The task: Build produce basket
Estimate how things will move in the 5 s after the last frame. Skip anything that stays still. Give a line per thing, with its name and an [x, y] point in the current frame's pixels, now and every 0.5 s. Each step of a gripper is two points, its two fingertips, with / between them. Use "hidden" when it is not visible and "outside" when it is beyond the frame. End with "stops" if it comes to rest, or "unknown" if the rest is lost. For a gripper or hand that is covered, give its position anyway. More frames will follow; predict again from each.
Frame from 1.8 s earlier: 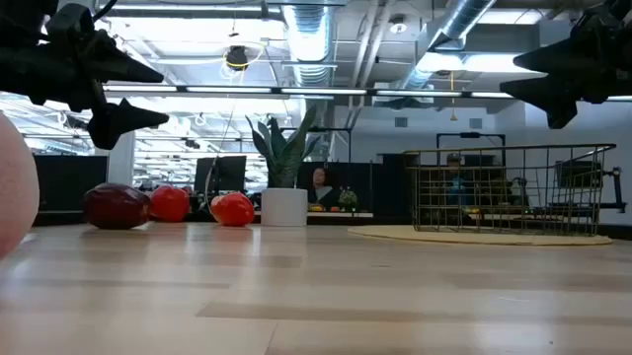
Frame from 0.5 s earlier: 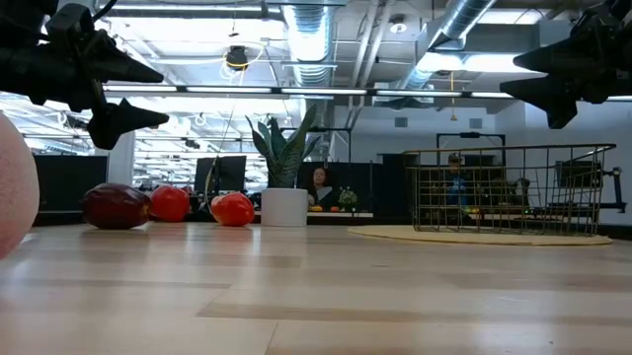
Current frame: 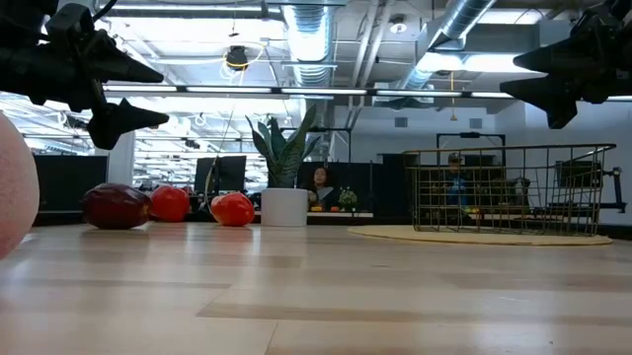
robot's left gripper: [167, 120]/[162, 83] [167, 120]/[162, 83] [168, 120]/[164, 85] [168, 120]/[164, 84] [167, 120]/[165, 83] [166, 125]/[169, 82] [167, 125]/[173, 82] [166, 126]/[174, 84] [167, 121]/[175, 80] [169, 87]/[171, 41] [167, 39]/outside
robot's right gripper: [513, 64]/[500, 90] [513, 64]/[500, 90] [513, 64]/[500, 90] [513, 64]/[500, 90] [512, 65]/[500, 90] [511, 65]/[500, 91] [510, 59]/[500, 94] [509, 61]/[500, 95] [497, 58]/[493, 91] [501, 5]/[497, 44] outside

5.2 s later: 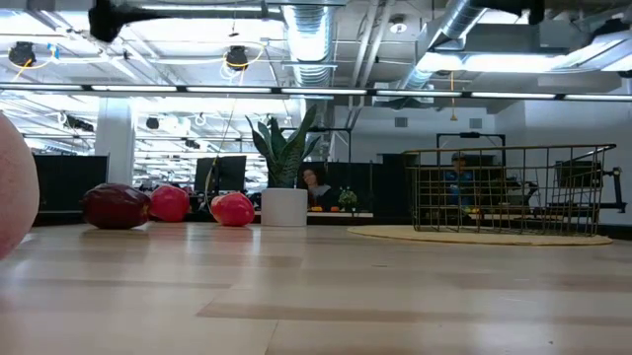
robot's left gripper: [174, 17]/outside outside outside [150, 37]/outside [137, 63]/[163, 36] [140, 94]/[162, 68] [130, 130]/[150, 107] [130, 132]/[148, 110] [135, 133]/[148, 111] [101, 130]/[106, 107] [103, 138]/[107, 125]
robot's right gripper: outside/[469, 2] outside/[456, 19] [408, 10]/[422, 43] [345, 12]/[363, 36] [338, 27]/[360, 48] [337, 27]/[359, 48] [334, 30]/[357, 51] [335, 29]/[357, 50] [335, 30]/[358, 51] stops

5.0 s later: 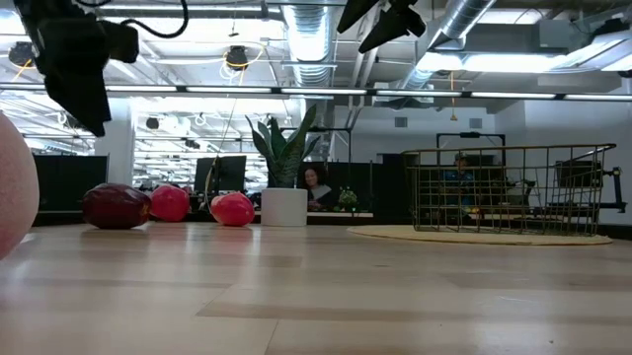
dark red apple: [117, 206] [117, 206] [117, 206] [117, 206] [118, 207] [183, 206] [193, 207] [218, 208] [300, 209] [381, 210] [427, 211]
robot's left gripper: [102, 136]/[107, 122] [107, 130]/[112, 111] [92, 121]/[99, 107] [96, 150]/[122, 152] [89, 179]/[118, 190] [166, 179]/[201, 154] [140, 127]/[174, 109] [184, 195]/[218, 172] [221, 166]/[251, 127] [198, 113]/[224, 76] [192, 112]/[219, 76]
robot's right gripper: [338, 33]/[360, 53] [319, 19]/[340, 42] [248, 40]/[271, 65] [250, 27]/[272, 54] [259, 39]/[280, 64] [266, 46]/[286, 69] [266, 56]/[284, 75] [268, 52]/[286, 74] [296, 70]/[311, 89] [412, 122]/[392, 139] [454, 98]/[421, 128]

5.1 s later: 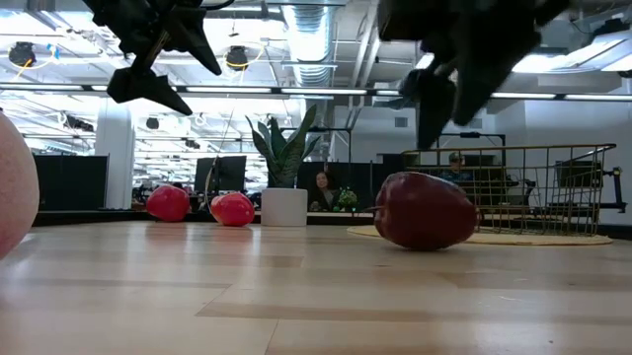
dark red apple: [426, 211] [432, 208] [429, 209] [428, 211] [428, 211] [428, 211] [438, 211] [438, 211] [456, 210] [476, 211] [482, 212]
robot's left gripper: [191, 112]/[218, 75] [188, 115]/[215, 79] [188, 116]/[215, 81] [264, 106]/[283, 66] [366, 162]/[383, 135] [400, 192]/[420, 176] [420, 167]/[412, 97] [395, 176]/[415, 162] [409, 192]/[428, 172] [452, 177]/[442, 111] [407, 138]/[402, 79]
robot's right gripper: [459, 122]/[422, 149] [452, 148]/[421, 172] [440, 135]/[441, 147] [453, 98]/[455, 122] [468, 41]/[483, 77] [492, 18]/[504, 64] [497, 62]/[505, 83] [487, 64]/[497, 85] [496, 52]/[505, 79] [517, 70]/[522, 85] [498, 147]/[520, 146]

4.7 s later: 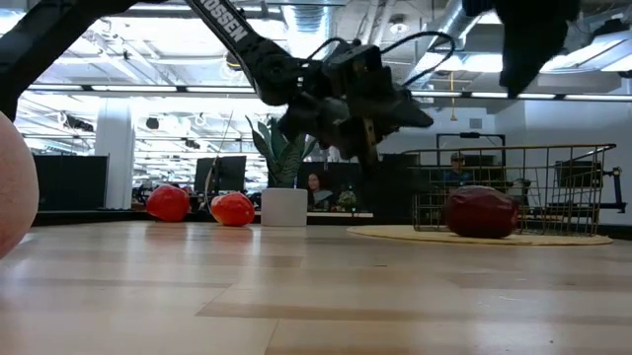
dark red apple: [482, 212] [482, 212] [472, 212] [460, 212] [445, 210] [436, 155] [419, 64] [457, 102] [491, 152] [500, 185] [507, 211]
robot's left gripper: [432, 181]/[428, 118] [391, 113]/[387, 60] [374, 91]/[374, 45] [366, 99]/[367, 54] [362, 103]/[363, 57] [349, 79]/[350, 30] [315, 6]/outside outside [263, 1]/outside [259, 5]/outside [259, 8]/outside
robot's right gripper: [506, 90]/[514, 100] [482, 159]/[506, 156] [470, 192]/[489, 186] [463, 221]/[480, 209] [462, 231]/[473, 224] [457, 196]/[464, 199] [424, 62]/[435, 82] [458, 106]/[474, 112] [501, 155]/[516, 153] [513, 183]/[532, 177] [489, 155]/[508, 158]

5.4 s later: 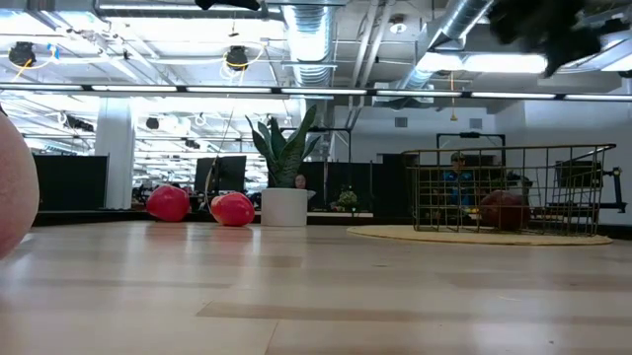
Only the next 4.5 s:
orange mango: hidden hidden hidden hidden hidden hidden hidden [525, 111] [528, 138] [531, 164]
robot's right gripper: [529, 52]/[551, 76] outside outside outside outside outside [527, 86]/[551, 99] [511, 118]/[520, 118] [501, 145]/[501, 146] [525, 171]/[522, 175]

